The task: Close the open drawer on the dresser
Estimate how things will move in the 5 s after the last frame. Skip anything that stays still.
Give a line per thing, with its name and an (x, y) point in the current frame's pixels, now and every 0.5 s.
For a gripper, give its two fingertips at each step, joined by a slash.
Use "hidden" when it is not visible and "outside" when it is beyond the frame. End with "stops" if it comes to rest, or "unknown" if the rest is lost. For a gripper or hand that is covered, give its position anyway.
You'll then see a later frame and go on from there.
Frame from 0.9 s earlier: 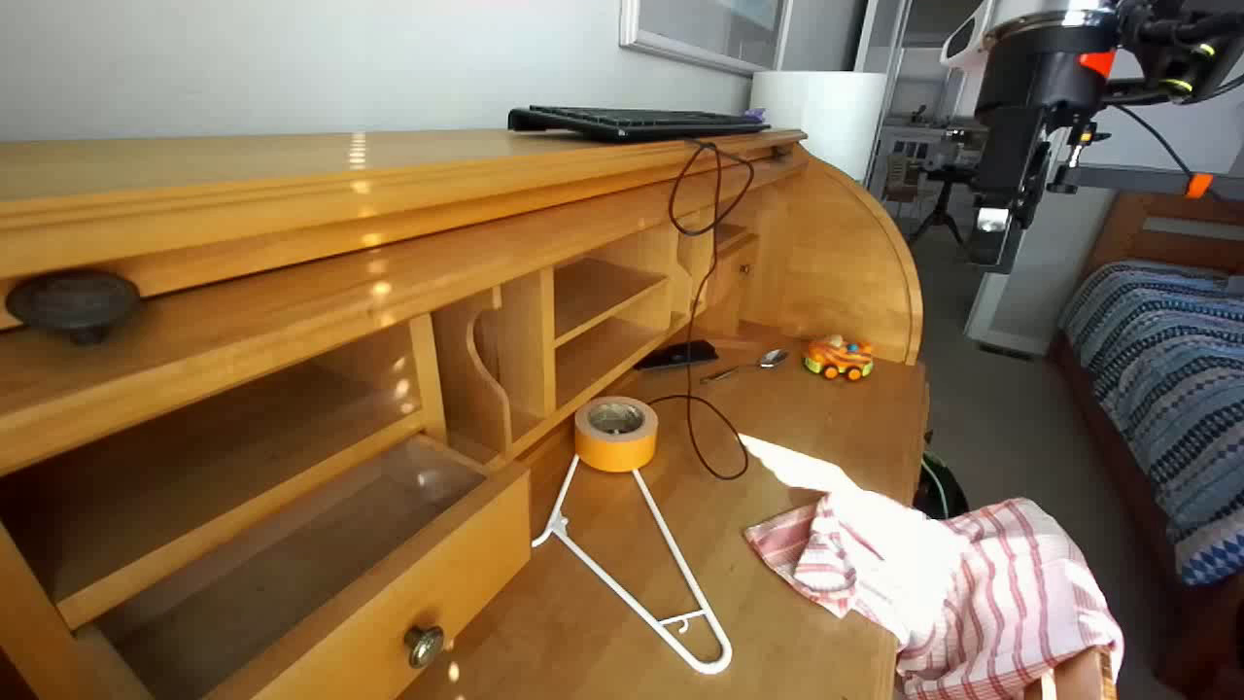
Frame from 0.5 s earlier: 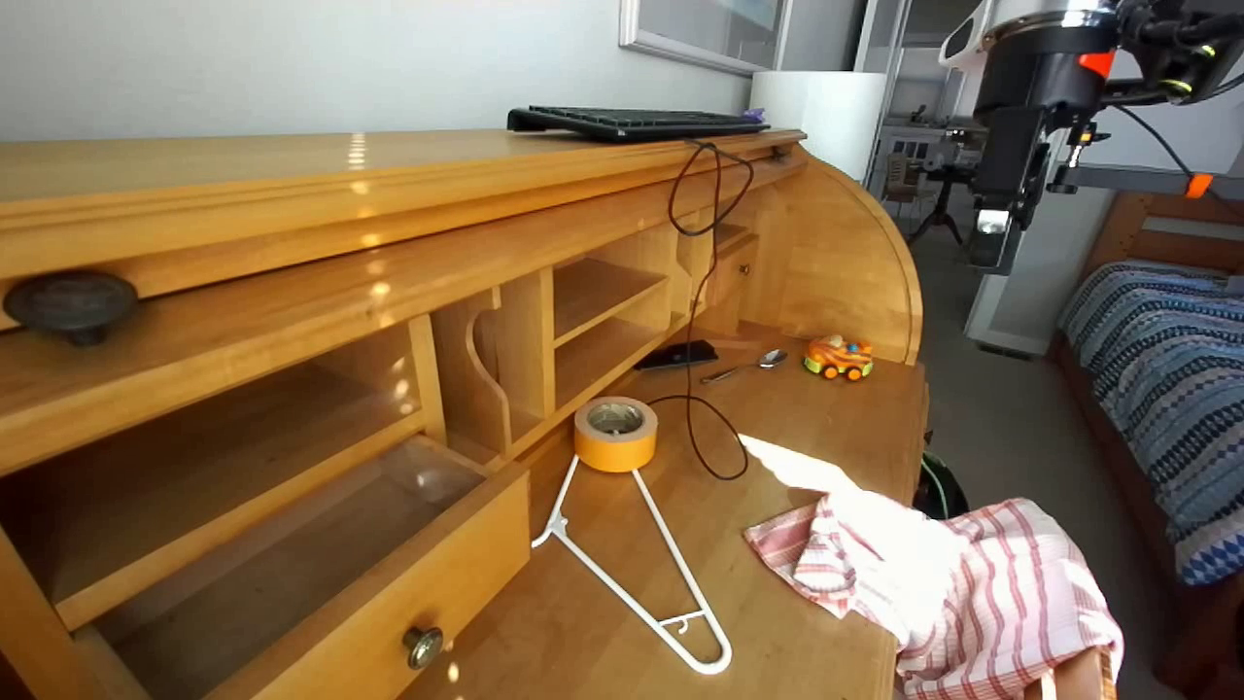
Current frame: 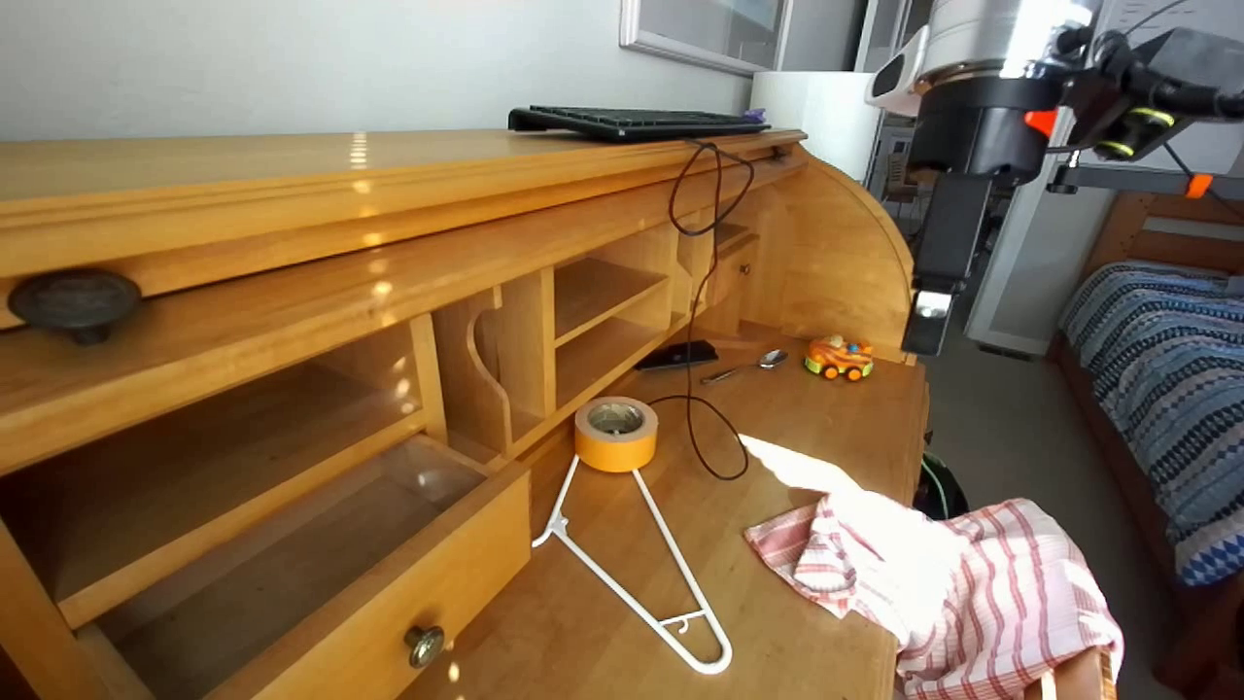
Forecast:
wooden drawer with metal knob: (327, 583) (327, 583) (327, 583) (327, 583) (327, 583) (327, 583) (318, 580) (304, 575) (287, 571) (274, 568) (274, 568)
gripper: (924, 344)/(921, 357) (779, 467)/(769, 486) (605, 513)/(604, 513) (595, 512)/(594, 512) (570, 544)/(569, 545) (514, 572)/(513, 572) (465, 587)/(465, 588) (428, 538)/(427, 538) (401, 523)/(400, 523) (374, 515)/(373, 516) (388, 576)/(388, 576)

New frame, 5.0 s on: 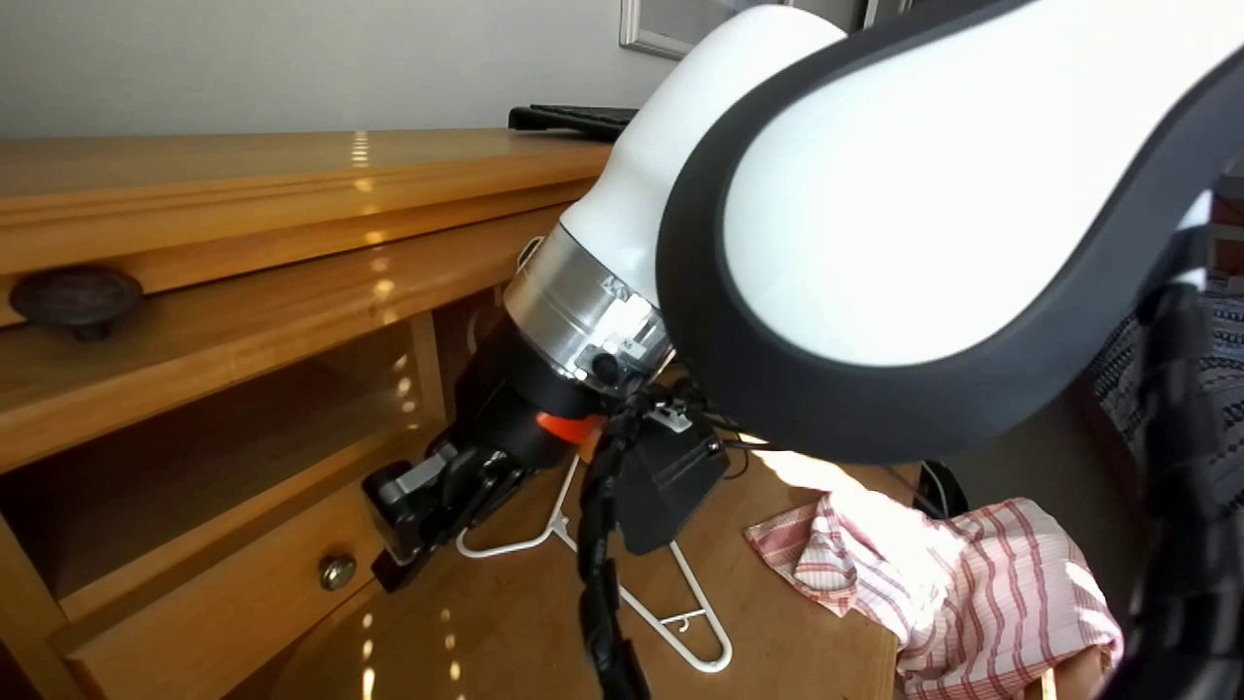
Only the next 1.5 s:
gripper: (388, 576)/(388, 576) (625, 498)/(619, 505) (957, 336)/(987, 367) (1101, 139)/(1177, 123)

